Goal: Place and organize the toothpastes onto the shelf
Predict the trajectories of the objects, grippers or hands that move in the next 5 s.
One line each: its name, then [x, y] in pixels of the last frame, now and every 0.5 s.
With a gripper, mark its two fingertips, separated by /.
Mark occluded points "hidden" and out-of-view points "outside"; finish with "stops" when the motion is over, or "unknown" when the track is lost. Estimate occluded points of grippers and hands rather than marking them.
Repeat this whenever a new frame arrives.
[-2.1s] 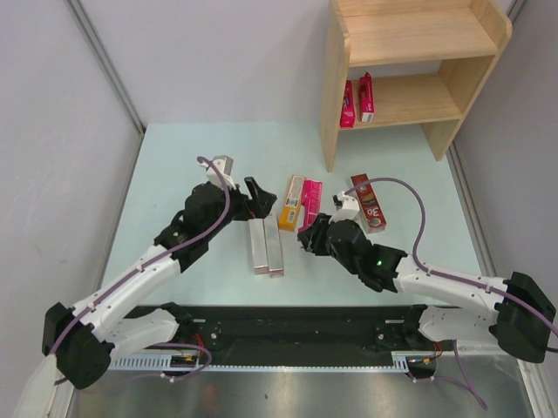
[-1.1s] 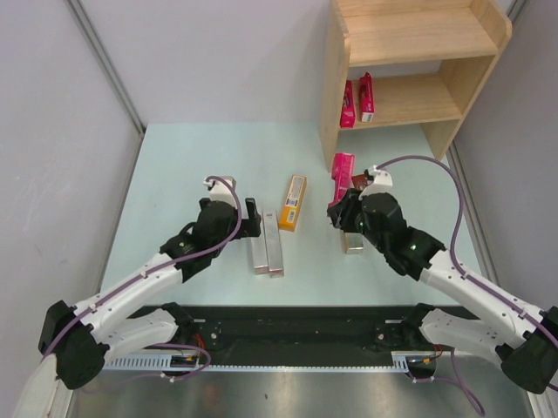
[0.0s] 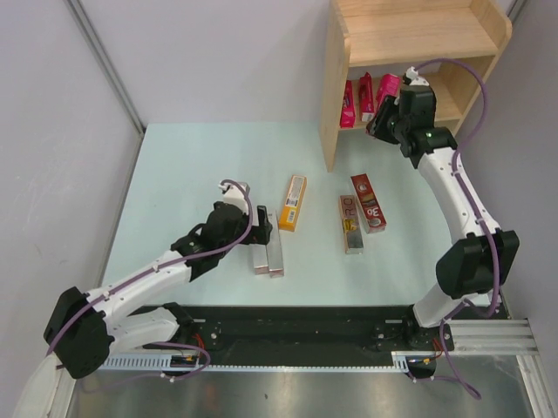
pink toothpaste box: [384, 103] [398, 97] [395, 91] [388, 89] [382, 95] [379, 98] [376, 100] [374, 102] [367, 100] [361, 98] [361, 98]
pink toothpaste box: [348, 104] [348, 104] [346, 103] [338, 94] stops
pink toothpaste box with barcode: [366, 98] [366, 98] [365, 96] [359, 91] [359, 91] [359, 91] [359, 91] [359, 91] [353, 90] [348, 90] [348, 90]
robot's left gripper: [242, 222]/[271, 226] [248, 226]/[275, 231] [251, 234]/[278, 238] [250, 237]/[277, 241] [250, 239]/[276, 244] [251, 240]/[278, 245] [252, 242]/[279, 246] [252, 242]/[279, 247] stops
robot's right gripper: [370, 127]/[379, 130] [387, 117]/[396, 121] [385, 111]/[394, 115] [376, 110]/[385, 113] [371, 116]/[380, 118] [369, 110]/[381, 114] [369, 115]/[380, 118] [370, 117]/[379, 119] [359, 115]/[369, 116] [357, 115]/[367, 115] [352, 116]/[375, 118]

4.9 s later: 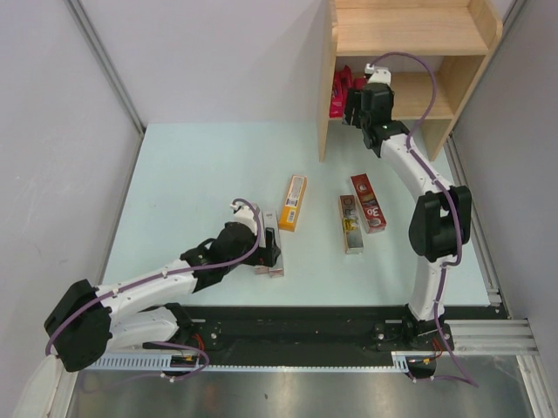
robot's left gripper: [252, 246]/[279, 250] [252, 247]/[279, 252] [252, 248]/[279, 252] [251, 249]/[278, 254] [248, 247]/[275, 251] [250, 240]/[278, 245] [251, 239]/[278, 243] [251, 238]/[278, 243] [252, 236]/[279, 241] [252, 235]/[280, 240] [264, 231]/[290, 237]
robot's right gripper: [351, 113]/[375, 115] [361, 119]/[374, 121] [366, 120]/[369, 120] [364, 116]/[367, 117] [352, 124]/[374, 127] [341, 161]/[367, 162] [343, 216]/[368, 217] [342, 232]/[368, 233] [342, 244]/[364, 245] [345, 242]/[360, 243] [341, 233]/[356, 233]

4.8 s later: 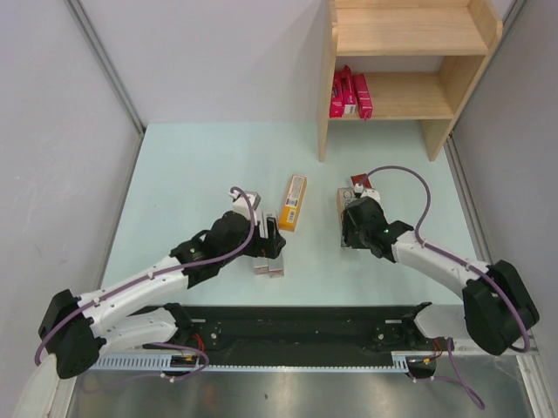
silver and orange toothpaste box: [348, 218] [330, 216] [318, 224] [314, 223] [303, 216] [288, 207] [280, 196] [283, 189] [283, 190] [282, 192] [300, 185]
robot's left gripper: [257, 235]/[284, 240] [279, 224]/[302, 228] [298, 219]/[318, 220] [307, 210]/[317, 209] [303, 209]/[309, 207] [279, 193]/[285, 191] [275, 177]/[278, 177] [281, 171]/[281, 171] [280, 173]/[280, 173] stops
robot's right gripper: [344, 238]/[358, 239] [330, 241]/[345, 239] [320, 251]/[335, 246] [315, 251]/[330, 245] [308, 251]/[331, 242] [302, 235]/[326, 227] [291, 229]/[303, 220] [291, 230]/[297, 225] [292, 229]/[298, 223] [292, 227]/[295, 224] [300, 219]/[303, 217]

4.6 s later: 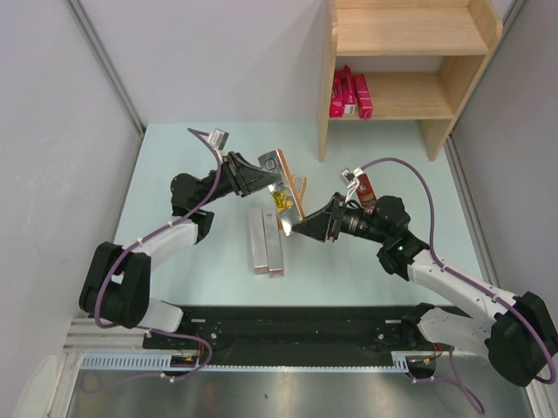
silver and orange toothpaste box: [282, 192] [303, 184] [324, 176] [341, 174] [364, 141] [380, 107] [387, 94] [390, 89] [391, 87] [380, 86] [376, 94]
robot's left gripper: [281, 175]/[280, 175] [277, 178]/[280, 177] [237, 184]/[260, 182] [226, 197]/[252, 194] [229, 207]/[254, 204] [236, 215]/[260, 213] [250, 222]/[274, 224] [263, 236]/[286, 240] [270, 243]/[293, 248] [272, 246]/[295, 252] [272, 247]/[295, 252]
robot's right gripper: [292, 227]/[295, 223] [303, 216]/[307, 215] [326, 207]/[331, 208] [342, 205]/[347, 206] [362, 169]/[367, 173] [375, 129]/[380, 134] [387, 105]/[393, 111] [384, 113]/[393, 118] [379, 107]/[390, 111] [368, 108]/[379, 111] [364, 116]/[384, 120]

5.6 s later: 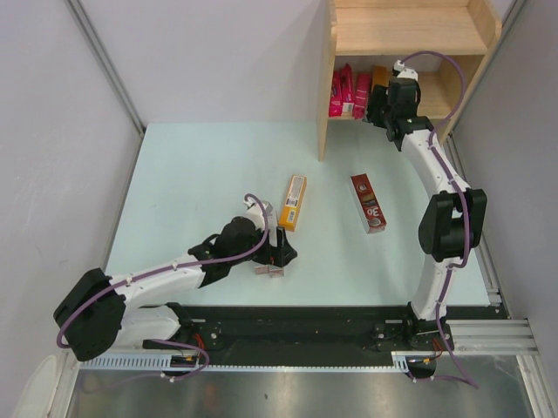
robot's left gripper: [273, 247]/[296, 253] [274, 247]/[297, 253] [275, 247]/[299, 253] [276, 247]/[299, 253] [272, 246]/[296, 252] [270, 226]/[296, 231] [271, 207]/[299, 213] [276, 199]/[304, 206] [283, 196]/[309, 202] [285, 196]/[309, 201] [289, 201]/[302, 203]
robot's right gripper: [367, 113]/[384, 117] [370, 110]/[382, 112] [367, 110]/[378, 111] [365, 114]/[389, 117] [368, 119]/[394, 124] [349, 148]/[375, 150] [343, 213]/[368, 213] [341, 230]/[365, 231] [330, 233]/[354, 233] [325, 238]/[349, 237] [324, 239]/[348, 237]

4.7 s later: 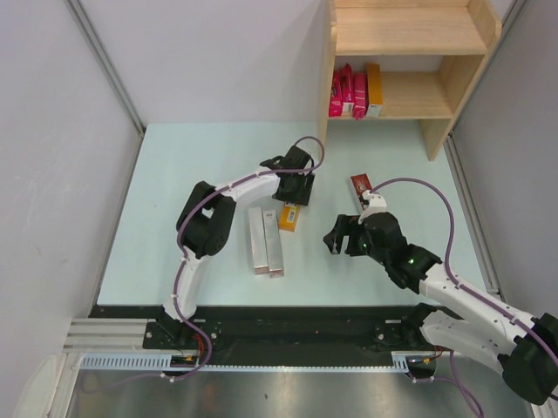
orange toothpaste box: [292, 203] [291, 205] [292, 197] [294, 190] [296, 185] [298, 184] [301, 186] [313, 185] [326, 185] [338, 163] [362, 130]
robot's left gripper: [286, 200]/[304, 204] [288, 201]/[301, 204] [289, 188]/[302, 188] [292, 190]/[303, 186] [296, 187]/[306, 183] [298, 184]/[308, 180] [295, 185]/[311, 179] [282, 180]/[304, 177] [254, 192]/[282, 189] [238, 209]/[266, 207] [234, 218]/[263, 217]
robot's right gripper: [325, 238]/[348, 237] [324, 239]/[348, 237] [315, 237]/[339, 235] [296, 232]/[317, 230] [295, 218]/[315, 219] [294, 212]/[304, 213] [296, 214]/[306, 215] [308, 214]/[318, 215] [322, 213]/[333, 214] [332, 199]/[344, 200] [357, 150]/[370, 152]

